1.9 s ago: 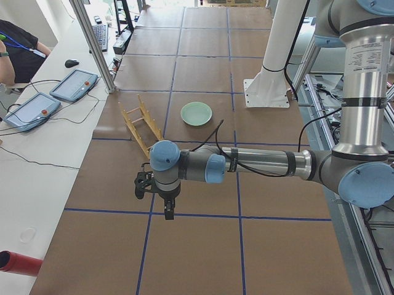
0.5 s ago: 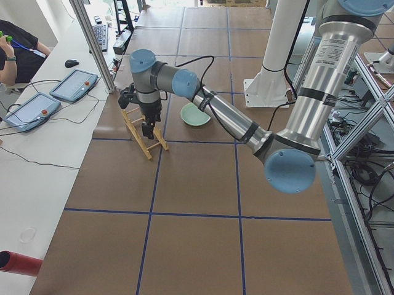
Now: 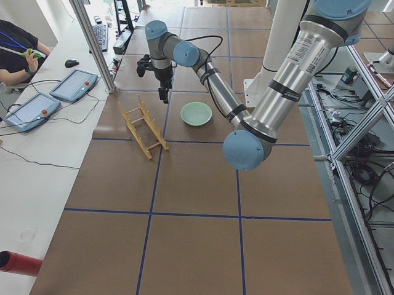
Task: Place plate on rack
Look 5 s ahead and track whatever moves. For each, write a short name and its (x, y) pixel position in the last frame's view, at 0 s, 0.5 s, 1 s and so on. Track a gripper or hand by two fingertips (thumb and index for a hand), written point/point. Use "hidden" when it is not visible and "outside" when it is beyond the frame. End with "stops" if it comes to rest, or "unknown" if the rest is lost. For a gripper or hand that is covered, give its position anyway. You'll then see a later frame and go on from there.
light green plate: (196, 114) (196, 114) (196, 114) (196, 114) (196, 114) (196, 114) (196, 114) (193, 109) (189, 101) (183, 93) (169, 82)
human hand: (36, 53)/(29, 50) (41, 55)/(35, 51) (44, 57)/(38, 52) (45, 57)/(39, 52) (46, 58)/(41, 53) (46, 59)/(42, 54) stops
robot's left gripper: (168, 102)/(171, 89) (183, 93)/(183, 81) (189, 98)/(188, 87) (192, 106)/(191, 96) (196, 109)/(195, 100) (197, 109)/(196, 101) (197, 107)/(196, 103) (197, 107)/(197, 104) (196, 101)/(196, 100) (181, 79)/(181, 79) (162, 55)/(162, 55)

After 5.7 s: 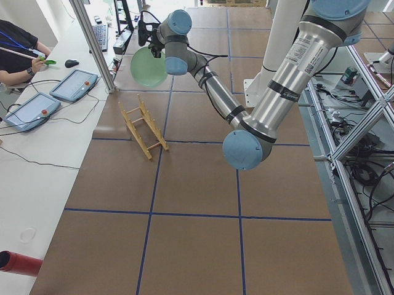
light green plate: (149, 66) (135, 75) (126, 81) (125, 84) (125, 88) (125, 91) (127, 95) (128, 99) (131, 102) stops
robot's left gripper: (151, 48)/(151, 48) (137, 57)/(137, 57) (126, 64)/(126, 64) (124, 70)/(124, 69) (124, 72)/(124, 72) (126, 76)/(126, 75) (129, 79)/(129, 78) (129, 84)/(129, 83) (129, 87)/(129, 87) (130, 93)/(129, 84) (129, 100)/(128, 83)

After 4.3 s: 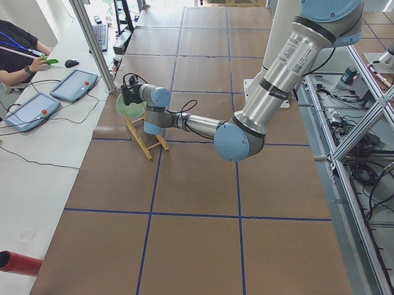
human hand: (47, 61)/(44, 57) (50, 62)/(48, 58) (49, 62)/(48, 59) (48, 62)/(47, 59) (47, 63)/(46, 59) (45, 63)/(44, 59) (43, 64)/(42, 59) (41, 65)/(38, 61) (38, 65)/(34, 61) (34, 65)/(30, 60) (28, 62)/(25, 57)
robot's left gripper: (129, 90)/(129, 86) (131, 99)/(129, 83) (127, 103)/(128, 85) (133, 112)/(138, 96) (136, 135)/(146, 122) (141, 173)/(150, 156) (161, 204)/(165, 184) (167, 215)/(169, 193) stops

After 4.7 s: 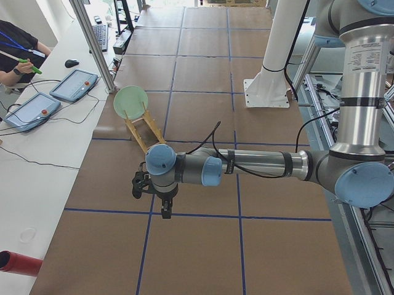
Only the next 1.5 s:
human hand: (32, 65)/(29, 60) (25, 60)/(22, 55) (18, 55)/(16, 50) (11, 50)/(10, 45)

